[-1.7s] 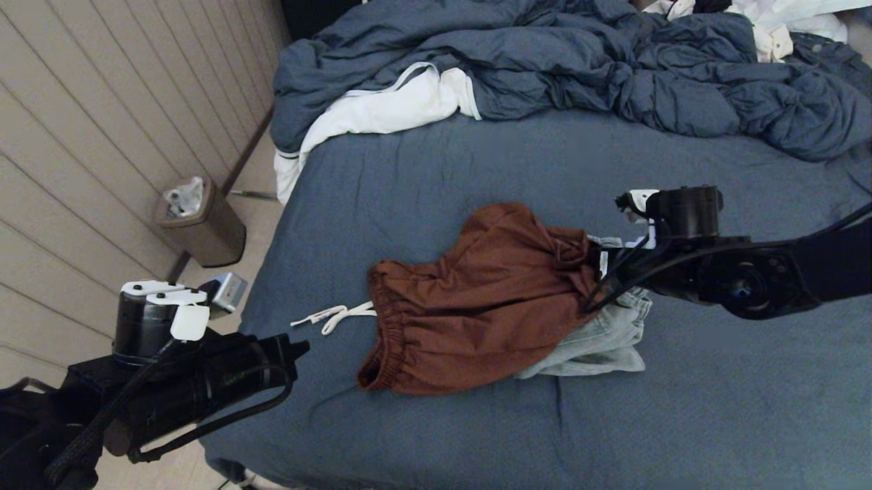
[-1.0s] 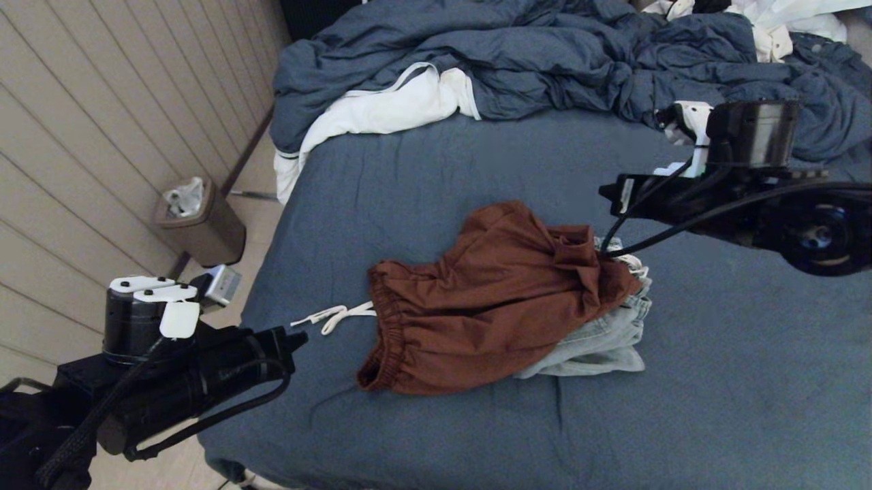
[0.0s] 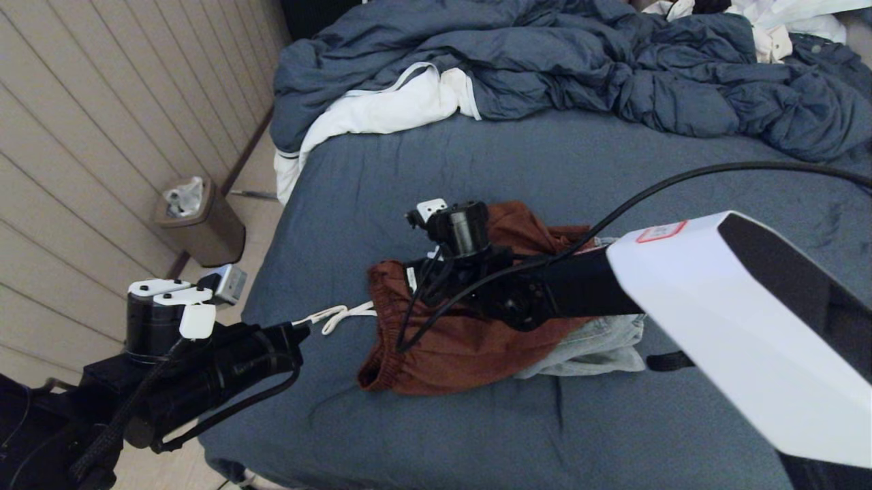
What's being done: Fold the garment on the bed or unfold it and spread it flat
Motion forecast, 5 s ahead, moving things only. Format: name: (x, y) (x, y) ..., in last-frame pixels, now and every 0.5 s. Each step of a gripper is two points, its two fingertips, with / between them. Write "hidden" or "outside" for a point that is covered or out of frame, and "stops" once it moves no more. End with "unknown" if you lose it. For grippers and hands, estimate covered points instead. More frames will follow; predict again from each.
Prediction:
brown shorts: (488, 304) (488, 304) (488, 304) (489, 293) (490, 274) (497, 225) (492, 179) (482, 150) (463, 156) (421, 168) (409, 166)
robot's left gripper: (312, 331)/(313, 331) (311, 332)/(312, 332) (312, 333)/(313, 333) (312, 333)/(313, 333) (313, 334)/(314, 334) (311, 329)/(312, 329) (308, 325)/(310, 325) (298, 307)/(299, 307) (253, 267)/(279, 257) (246, 262)/(291, 244) (238, 245)/(288, 220)
robot's right gripper: (411, 265)/(438, 257) (375, 281)/(418, 266) (384, 283)/(411, 272) (401, 262)/(404, 261) (410, 197)/(413, 196) (437, 99)/(441, 99) outside outside outside outside outside

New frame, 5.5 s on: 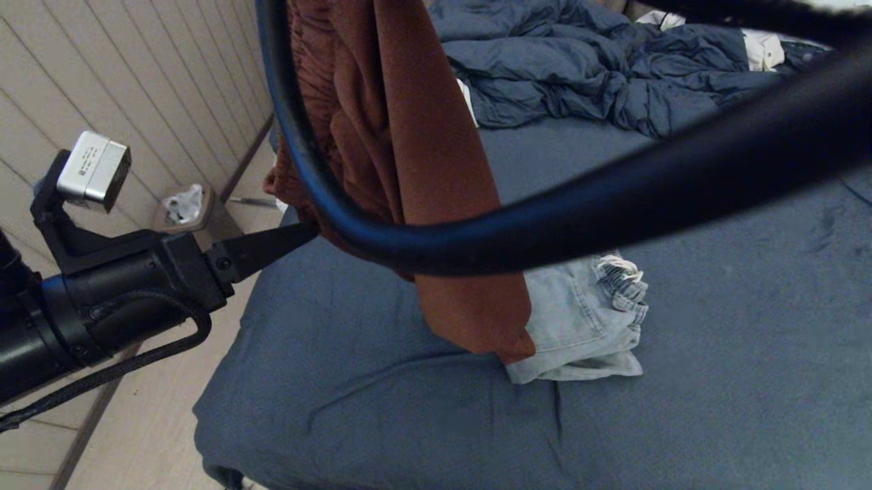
brown shorts: (405, 163) (398, 167) (395, 169) (394, 172) (400, 176) (356, 166) (320, 157) (272, 168) (288, 188) (319, 215) (338, 246)
robot's left gripper: (286, 237)/(327, 222) (316, 218)/(358, 197) (317, 213)/(358, 188) (324, 202)/(345, 188) (305, 176)/(306, 175) (218, 129)/(220, 127) (120, 85)/(123, 82) (30, 74)/(33, 72) (67, 81)/(71, 79) (173, 120)/(176, 119) (225, 143)/(227, 143)
robot's right gripper: outside outside outside outside outside outside outside outside (492, 53)/(499, 51) (466, 120)/(471, 118) (448, 164)/(451, 163)

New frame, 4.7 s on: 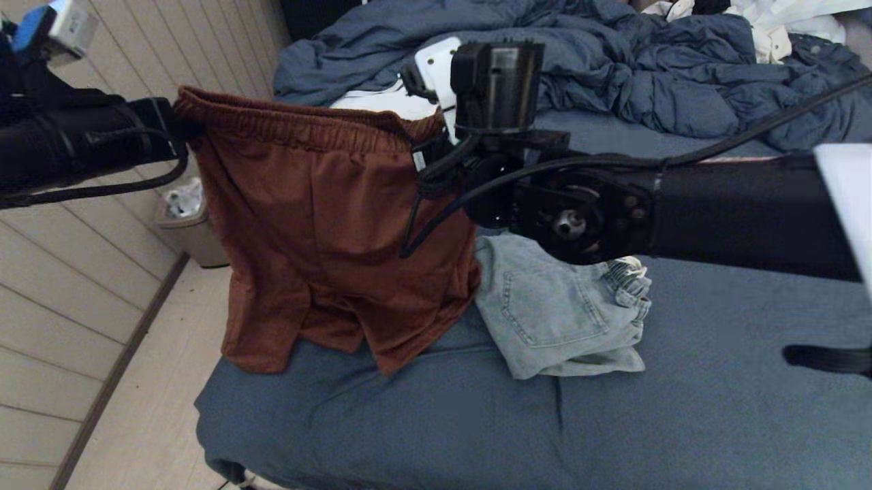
brown shorts: (330, 225) (342, 257) (343, 265) (330, 295) (315, 329) (301, 364) (288, 400) (275, 435) (288, 427) (343, 371) (351, 359)
robot's left gripper: (198, 128)/(201, 127) (234, 151)/(237, 151) (230, 179)/(233, 178) (188, 219)/(191, 219) (135, 279)/(138, 280) (50, 327)/(53, 328) (9, 348)/(11, 349) outside (20, 386)/(21, 388) (186, 277)/(189, 277) (225, 240)/(227, 240)
robot's right gripper: (455, 134)/(459, 132) (452, 174)/(455, 172) (455, 186)/(458, 185) (456, 214)/(460, 212) (504, 294)/(509, 291) (546, 348)/(551, 343) (533, 405)/(538, 398) outside (464, 399)/(468, 394) (419, 274)/(423, 273) (433, 240)/(436, 239)

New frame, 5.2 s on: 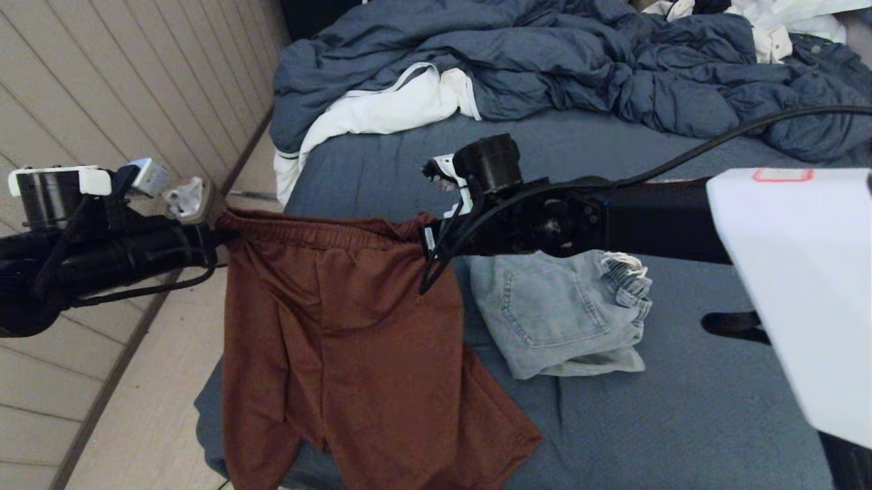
brown shorts: (354, 354) (352, 360) (350, 365) (349, 367) stops
light blue denim shorts: (559, 301) (559, 301) (559, 301) (559, 301) (559, 301) (559, 301) (559, 301) (559, 301) (558, 301) (559, 283) (562, 243)
robot's left gripper: (233, 232)/(235, 232) (227, 222)/(231, 222) (212, 217)/(245, 213) (196, 204)/(241, 199) (203, 200)/(213, 199) (281, 255)/(282, 255) (316, 255)/(317, 254) (326, 293)/(327, 293) (328, 301)/(330, 301) (329, 306)/(330, 305) (327, 298)/(328, 298)
robot's right gripper: (435, 235)/(438, 234) (431, 234)/(441, 231) (423, 234)/(459, 223) (418, 226)/(466, 212) (455, 209)/(479, 203) (566, 228)/(568, 228) (640, 243)/(678, 242) (617, 274)/(670, 271) (613, 289)/(631, 288) (604, 242)/(612, 243) (591, 116)/(600, 120)

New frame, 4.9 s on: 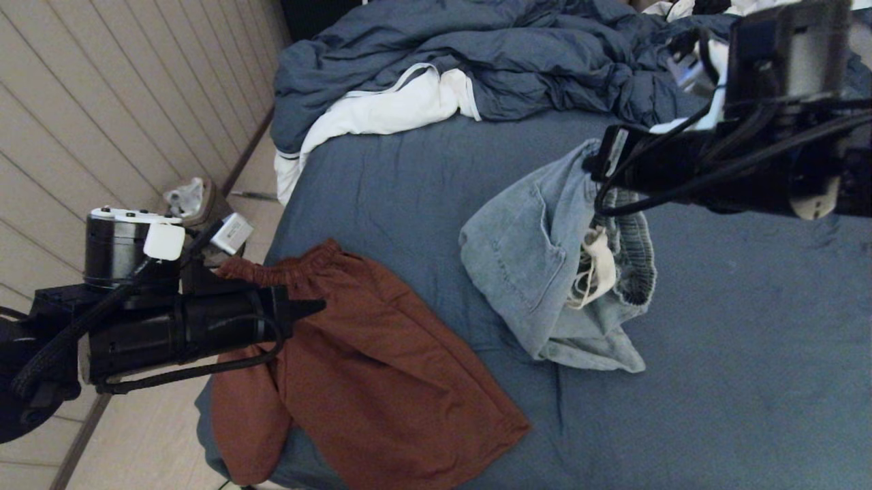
light blue denim shorts: (561, 261) (548, 216) (476, 259) (445, 292) (438, 291) (439, 286) (441, 283) (435, 282) (427, 283) (419, 284) (417, 284)
robot's left gripper: (328, 304)/(329, 304) (319, 280)/(320, 279) (294, 264)/(309, 263) (311, 293)/(351, 311) (340, 279)/(394, 304) (363, 265)/(412, 279) (385, 243)/(388, 244) (371, 245)/(373, 246) stops
robot's right gripper: (592, 157)/(600, 159) (527, 79)/(537, 83) (417, 121)/(428, 123) (324, 226)/(336, 225) (315, 210)/(328, 210) (321, 204)/(333, 204) (329, 206)/(342, 206) (351, 201)/(364, 201) (330, 191)/(396, 192) (415, 275)/(491, 262) (436, 310)/(515, 293)

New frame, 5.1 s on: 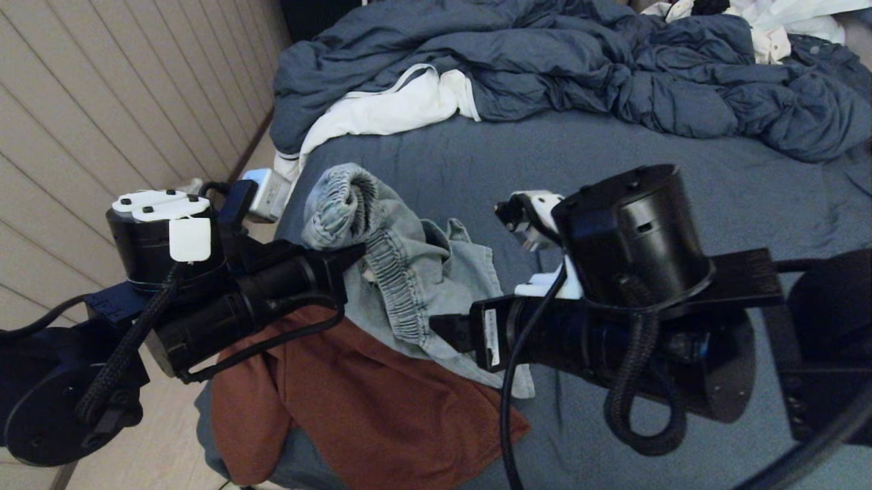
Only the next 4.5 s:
robot's left gripper: (366, 246)/(368, 246) (365, 246)/(367, 246) (365, 249)/(367, 249) (366, 251)/(368, 252) (366, 252)/(369, 252) (366, 250)/(368, 251) (366, 250)/(368, 251) (360, 252)/(369, 252) (347, 249)/(388, 251) (329, 236)/(381, 235)
robot's right gripper: (432, 320)/(510, 301) (390, 351)/(462, 326) (396, 317)/(465, 298) (388, 303)/(457, 285) (386, 305)/(456, 287) (388, 303)/(454, 285) (410, 288)/(440, 282) (422, 283)/(429, 281) (428, 279)/(435, 277) (436, 270)/(443, 268)

